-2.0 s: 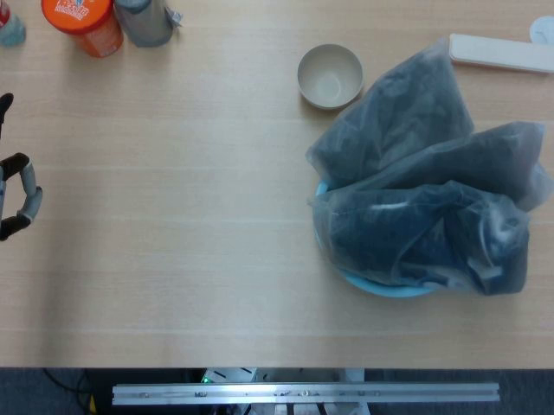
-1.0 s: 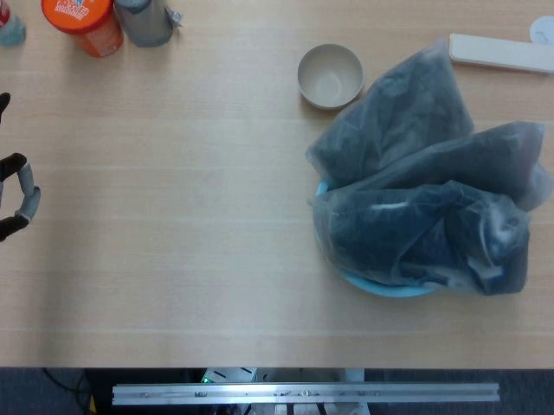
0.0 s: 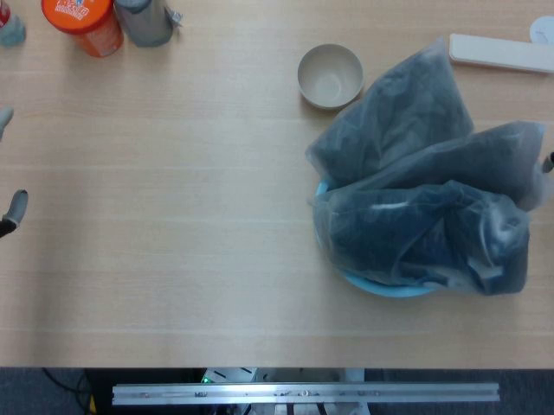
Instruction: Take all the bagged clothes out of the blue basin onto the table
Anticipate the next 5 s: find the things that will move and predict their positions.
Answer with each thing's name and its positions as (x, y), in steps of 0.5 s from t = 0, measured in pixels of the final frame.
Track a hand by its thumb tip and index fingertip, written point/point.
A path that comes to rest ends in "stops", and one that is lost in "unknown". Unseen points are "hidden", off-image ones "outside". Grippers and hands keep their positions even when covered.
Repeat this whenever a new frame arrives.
blue plastic basin: (394, 217) (381, 220) (341, 231) (322, 236) (322, 236) (322, 236) (322, 236) (322, 236) (321, 238) (312, 244) (309, 247)
bagged navy garment with white print: (424, 237) (407, 239) (368, 243) (351, 245) (351, 245) (351, 245) (351, 245) (351, 245) (350, 252) (325, 258) (285, 240)
bagged dark garment with QR label: (446, 184) (424, 186) (371, 187) (348, 187) (348, 187) (348, 187) (348, 187) (348, 187) (345, 186) (334, 193) (327, 196)
bagged gray garment: (398, 128) (382, 131) (323, 143) (294, 150) (294, 150) (294, 150) (294, 150) (294, 150) (289, 152) (282, 156) (280, 158)
left robot hand: (22, 193)/(10, 111) (15, 189)/(3, 107) (8, 188)/(0, 107) (11, 188)/(3, 105) (97, 217)/(117, 137) (172, 260)/(221, 193) (225, 300)/(290, 251) (254, 296)/(320, 252) (265, 289)/(301, 269) (256, 288)/(276, 276) (232, 255)/(248, 237)
right robot hand: (552, 207)/(545, 169) (512, 203)/(507, 176) (454, 190)/(447, 164) (441, 173)/(424, 140) outside outside outside outside outside outside outside

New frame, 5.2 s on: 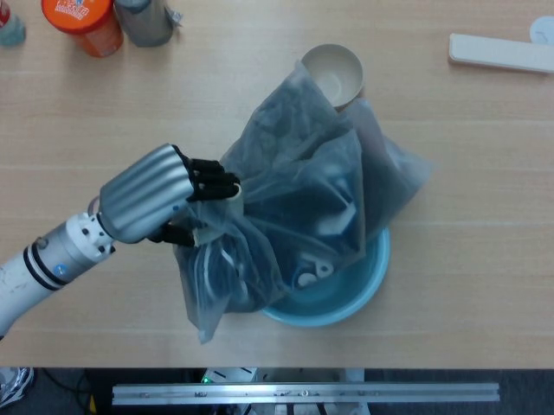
blue plastic basin: (309, 246) (302, 244) (293, 244) stops
bagged navy garment with white print: (266, 227) (205, 157) (140, 96) (98, 81) (74, 96) (67, 130) (72, 160) (73, 167) stops
bagged dark garment with QR label: (325, 195) (319, 198) (314, 205) stops
left robot hand: (220, 232)/(235, 210) (159, 149)/(169, 123) (105, 80)/(109, 52) (79, 59)/(75, 31) (48, 78)/(48, 45) (32, 93)/(39, 32) (71, 125)/(81, 40) (146, 174)/(174, 88) (204, 186)/(237, 103) (254, 190)/(287, 112) (306, 193)/(339, 116)

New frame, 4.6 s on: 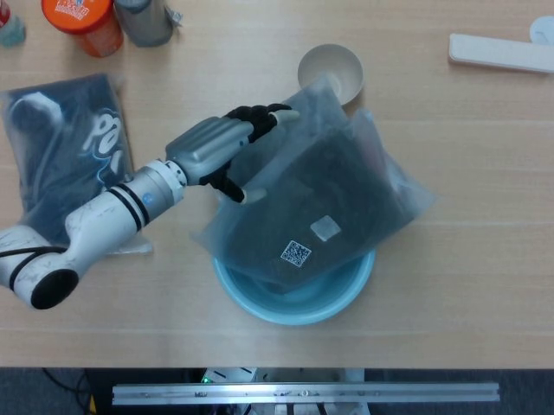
blue plastic basin: (293, 244) (293, 244) (282, 256) (279, 260) (265, 248) (249, 245) (241, 252) (241, 252) (244, 254) stops
bagged dark garment with QR label: (313, 206) (313, 206) (304, 227) (295, 221) (249, 186) (221, 157) (211, 132) (172, 108) (175, 122) (193, 111) (191, 101)
bagged gray garment: (281, 156) (281, 156) (276, 167) (275, 169) (285, 170) (294, 177) (297, 183) (297, 183) (303, 185) (312, 186) (315, 185)
left robot hand: (264, 193)/(298, 115) (317, 193)/(349, 116) (329, 213)/(353, 158) (322, 198)/(333, 152) (267, 160)/(264, 111) (226, 131)/(209, 79) (203, 103)/(177, 49) (172, 81)/(149, 29) (180, 106)/(175, 35) (202, 146)/(217, 58) (225, 195)/(257, 116)

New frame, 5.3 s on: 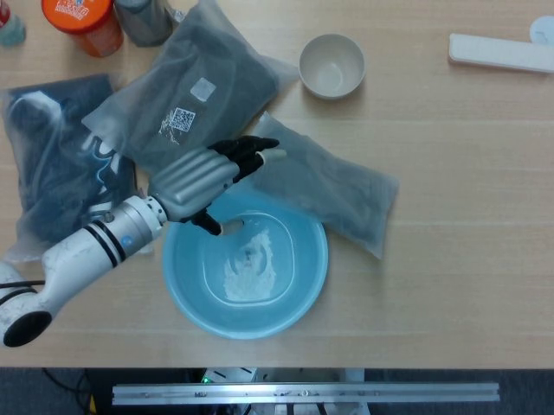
blue plastic basin: (246, 257) (246, 257) (246, 257) (244, 266) (243, 291) stops
bagged gray garment: (315, 185) (315, 185) (315, 185) (314, 191) (316, 192) (334, 187) (355, 181) (341, 194) (335, 195) stops
left robot hand: (242, 224)/(284, 154) (274, 227)/(318, 166) (284, 216)/(322, 163) (291, 209)/(308, 177) (296, 207)/(307, 183) (309, 199)/(320, 177) (337, 189)/(349, 156) (327, 179)/(356, 105) (234, 160)/(257, 71) (124, 169)/(121, 75) (49, 200)/(29, 109)

